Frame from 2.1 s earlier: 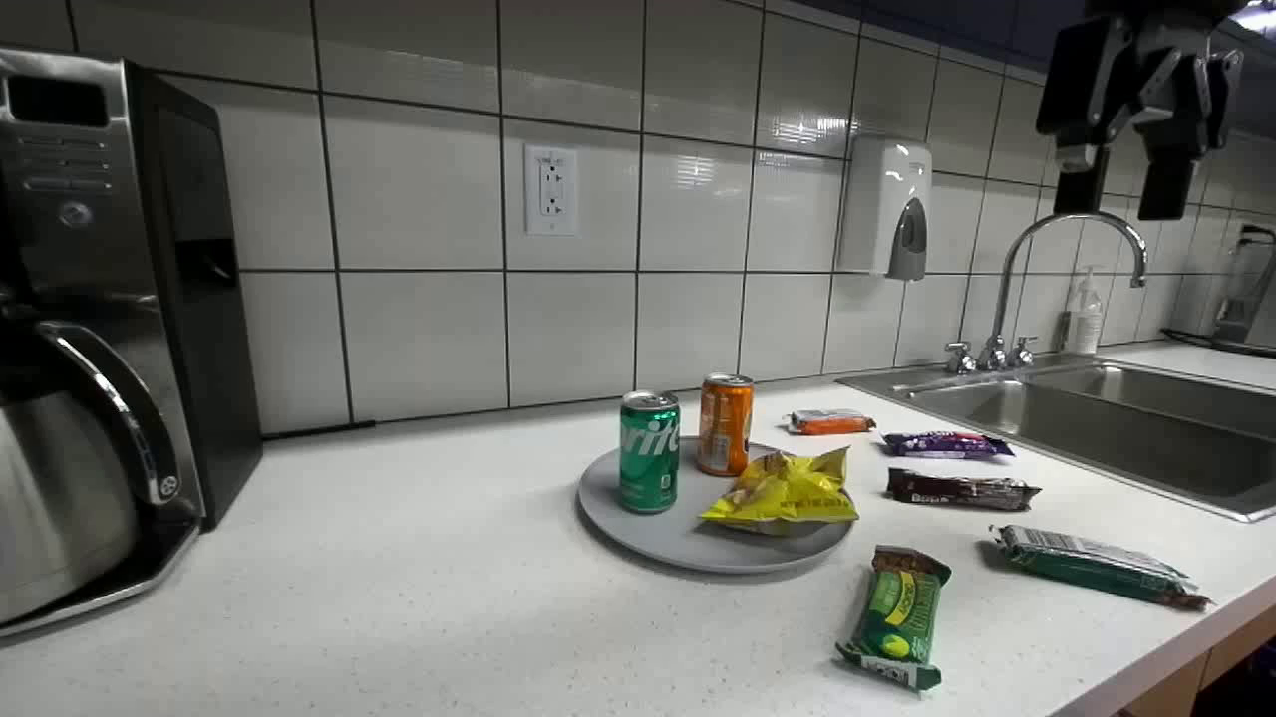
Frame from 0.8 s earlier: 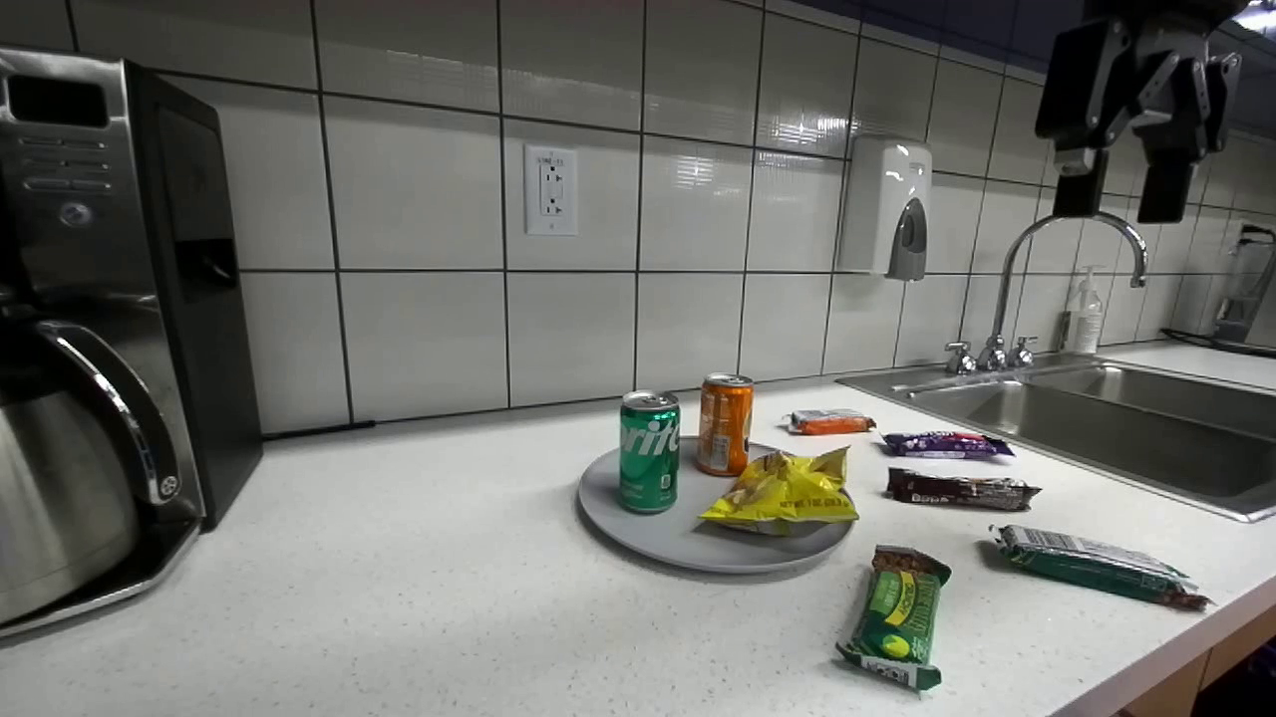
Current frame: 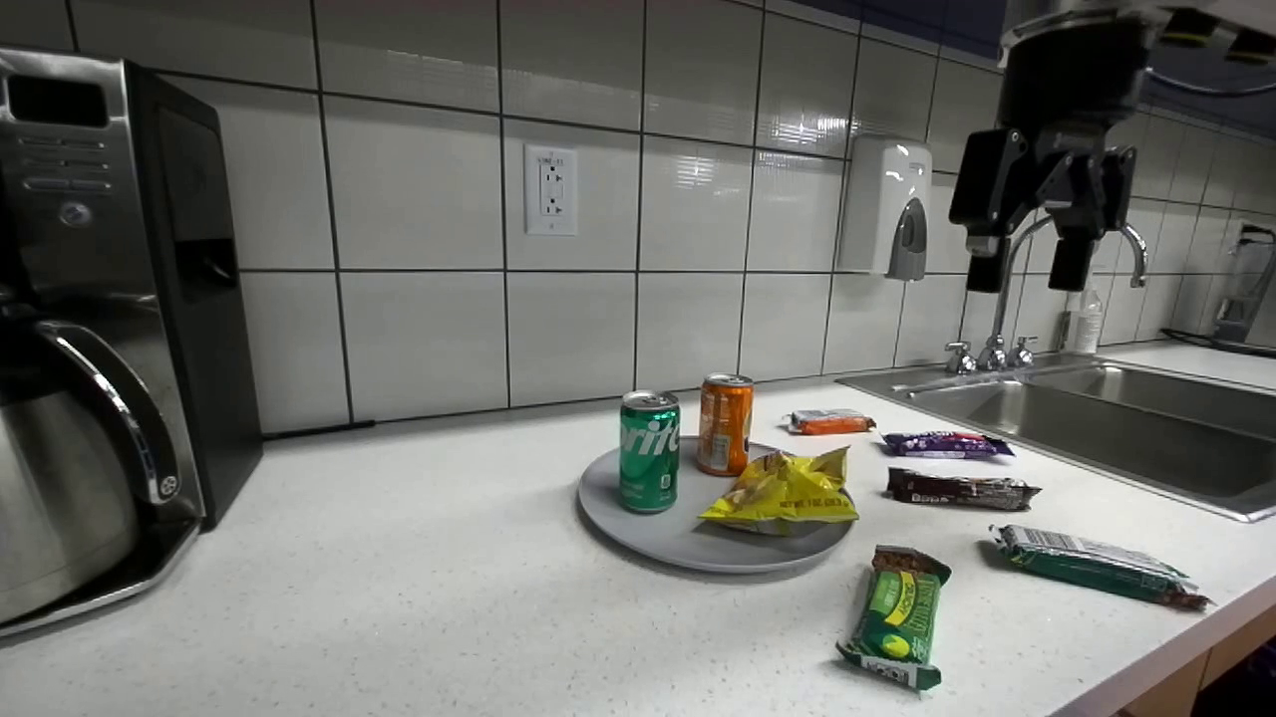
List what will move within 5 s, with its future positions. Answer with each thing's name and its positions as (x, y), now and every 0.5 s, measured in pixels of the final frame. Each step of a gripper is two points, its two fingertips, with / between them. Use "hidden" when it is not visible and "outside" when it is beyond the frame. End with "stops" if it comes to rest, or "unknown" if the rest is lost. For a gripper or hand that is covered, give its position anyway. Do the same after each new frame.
yellow chip bag: (784, 492) (784, 492) (784, 492) (784, 492) (784, 492) (784, 492) (784, 492) (784, 492) (789, 491) (799, 464) (806, 417)
gripper: (1058, 288)/(988, 292) (993, 341)/(919, 349) (936, 390)/(854, 398) (895, 419)/(812, 425) (853, 435)/(771, 440) (827, 446)/(745, 452) (823, 453)/(742, 459) (801, 464)/(759, 468) (783, 469)/(782, 469) (789, 455)/(789, 455) (797, 387)/(796, 387)

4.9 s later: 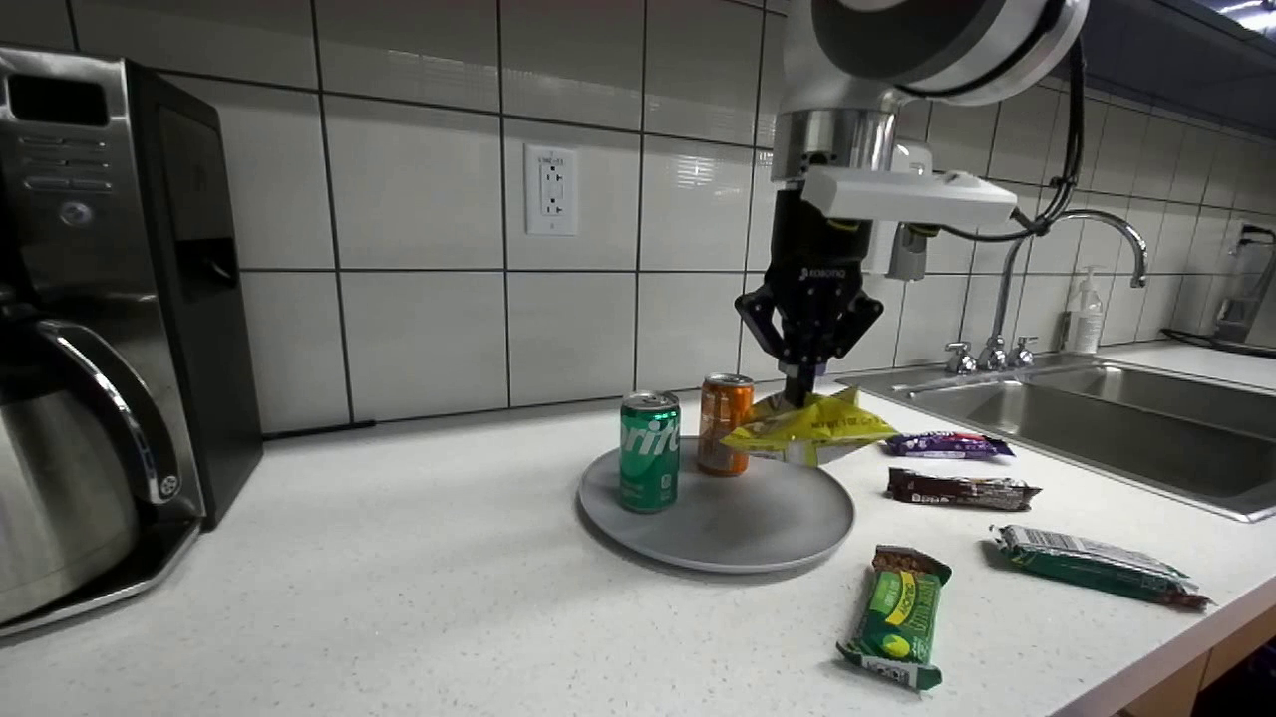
yellow chip bag: (809, 424) (795, 400) (758, 422) (684, 469) (604, 509) (532, 552) (490, 609) (489, 636) stops
gripper: (796, 403)/(795, 403) (779, 374)/(779, 374) (739, 392)/(738, 392) (673, 434)/(672, 434) (596, 468)/(595, 469) (527, 500)/(525, 500) (490, 553)/(489, 554) (499, 569)/(449, 588) (544, 509)/(422, 545) (591, 442)/(479, 463) (641, 399)/(542, 412)

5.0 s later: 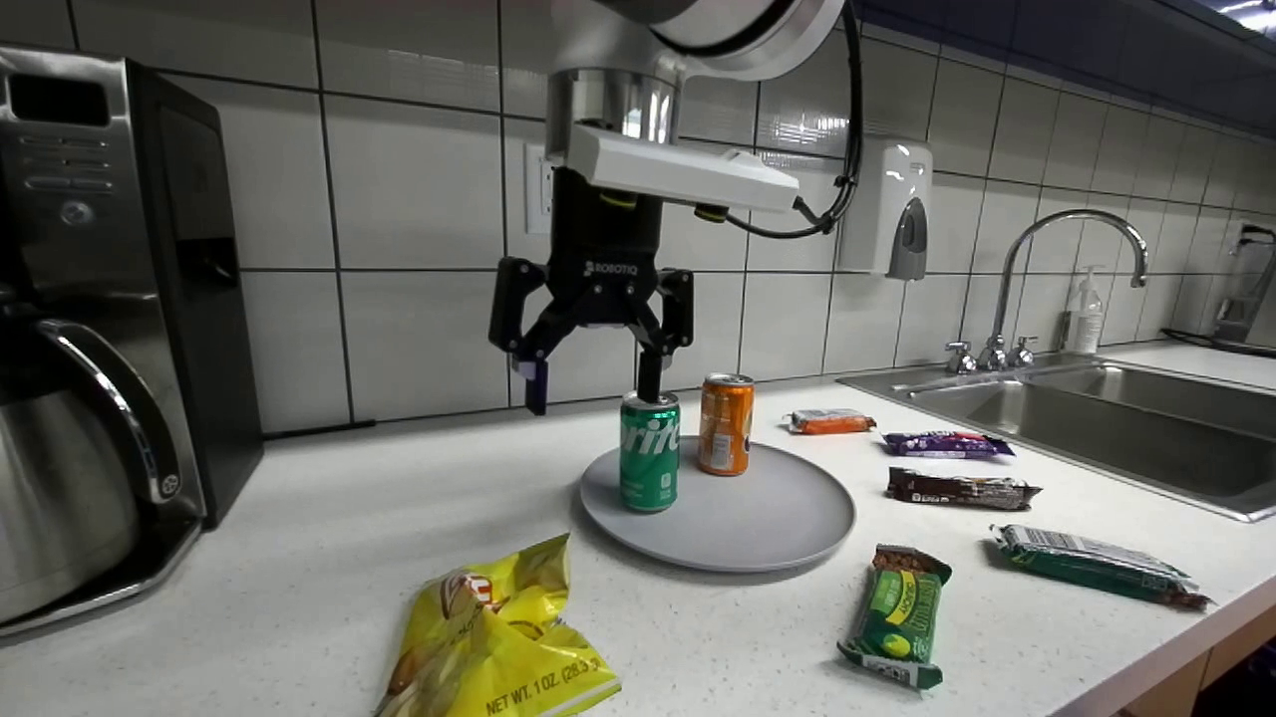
gripper: (641, 399)/(542, 412) (692, 384)/(602, 393) (730, 378)/(646, 386) (738, 380)/(656, 387) (733, 377)/(651, 384) (721, 390)/(640, 397) (719, 388)/(638, 395) (718, 392)/(637, 399) (711, 399)/(631, 407) (697, 409)/(617, 417) (686, 418)/(607, 427)

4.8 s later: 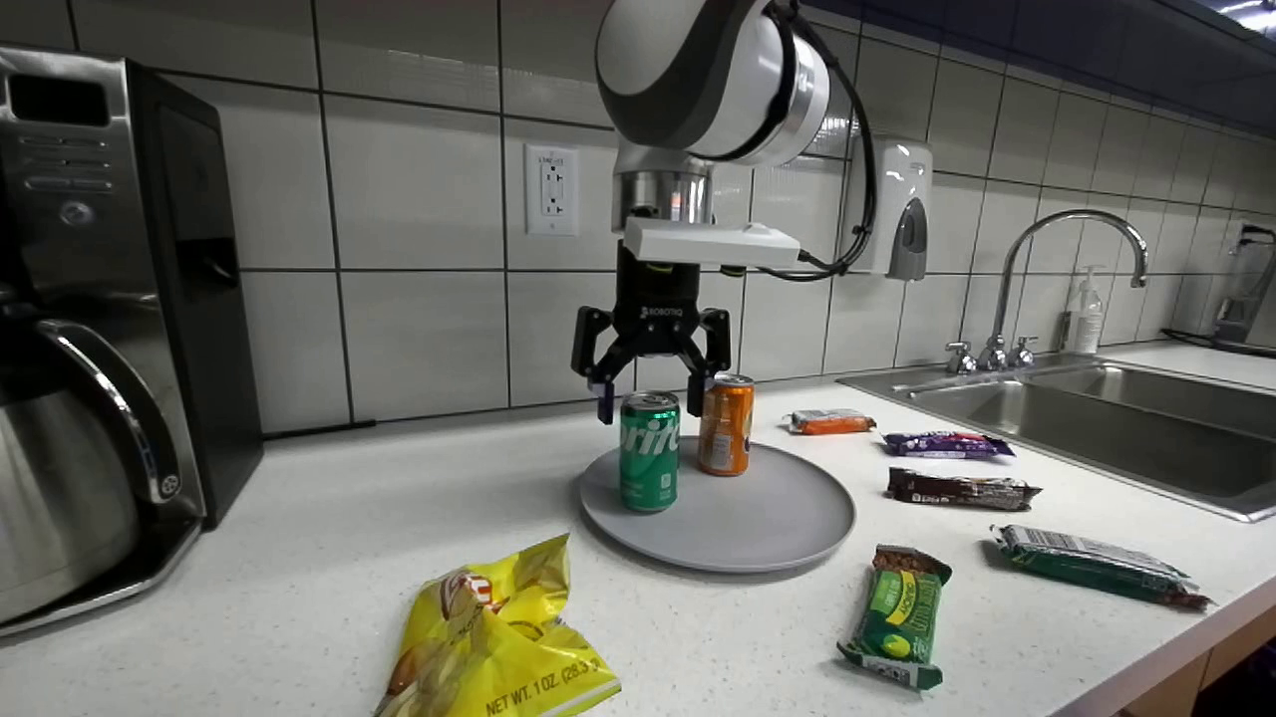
green soda can: (648, 452) (646, 452) (631, 447) (614, 442) (593, 437) (567, 417) (549, 400) (529, 401) (505, 423) (493, 440) (491, 443)
gray plate: (718, 504) (718, 504) (714, 504) (711, 504) (697, 504) (681, 503) stops
gripper: (690, 414)/(610, 423) (675, 432)/(610, 440) (664, 437)/(612, 444) (647, 431)/(595, 438) (618, 422)/(566, 428) (589, 408)/(538, 413) (575, 385)/(524, 388) (556, 390)/(504, 394) (526, 406)/(472, 412) (519, 434)/(464, 442) (517, 432)/(458, 441)

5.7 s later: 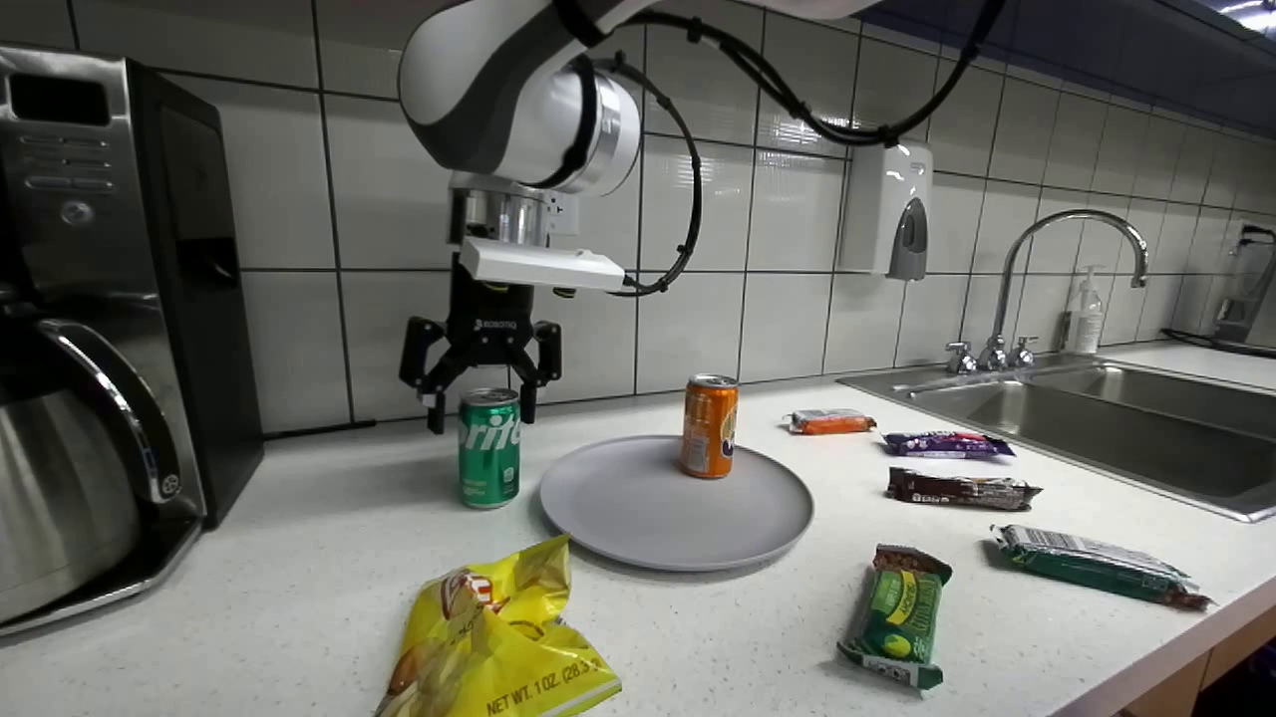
gripper: (522, 421)/(442, 433) (517, 394)/(437, 403) (518, 348)/(437, 352) (556, 330)/(477, 334) (616, 332)/(542, 336) (667, 319)/(596, 324) (726, 326)/(658, 334) (750, 328)/(681, 336) stops

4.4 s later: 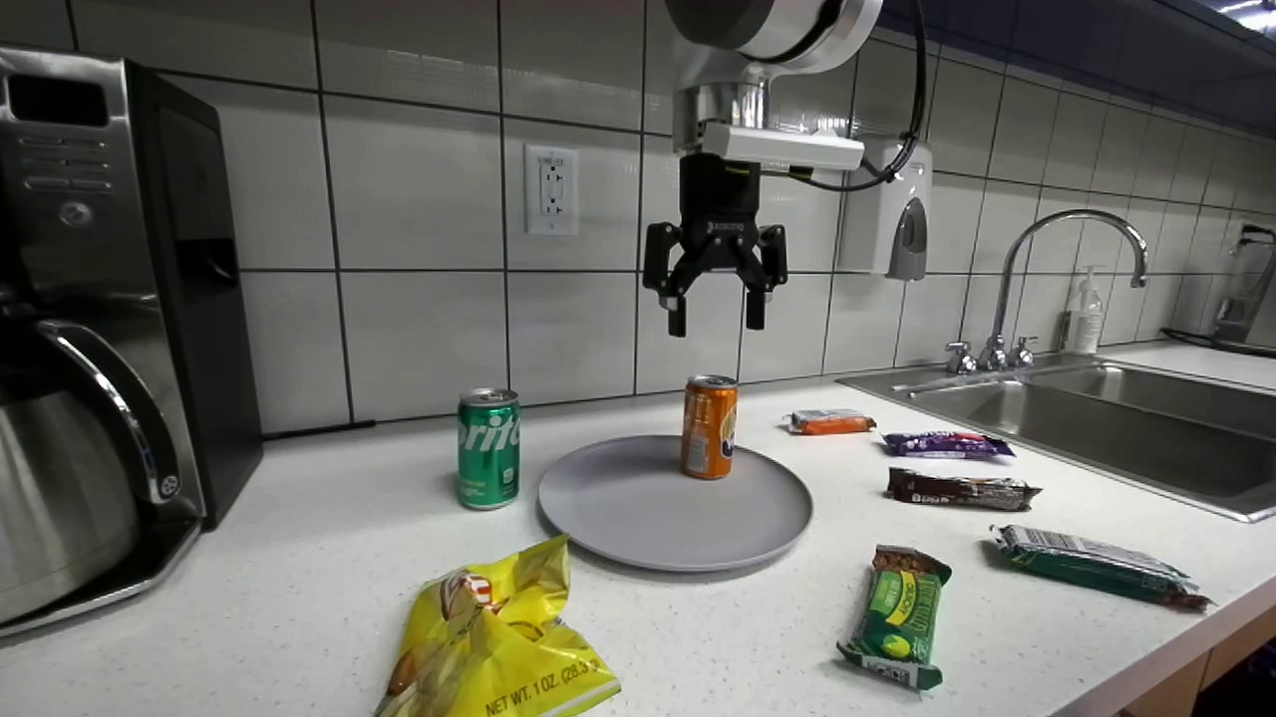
orange soda can: (708, 426) (708, 426) (708, 426) (708, 426) (708, 426) (708, 426) (708, 426) (708, 426) (702, 420) (695, 413) (682, 390)
gripper: (750, 329)/(682, 336) (750, 329)/(682, 336) (752, 331)/(684, 339) (764, 336)/(700, 344) (765, 352)/(705, 362) (758, 367)/(698, 377) (750, 378)/(691, 389) (745, 389)/(687, 401) (737, 401)/(696, 410) (729, 400)/(692, 408) (706, 367)/(669, 374)

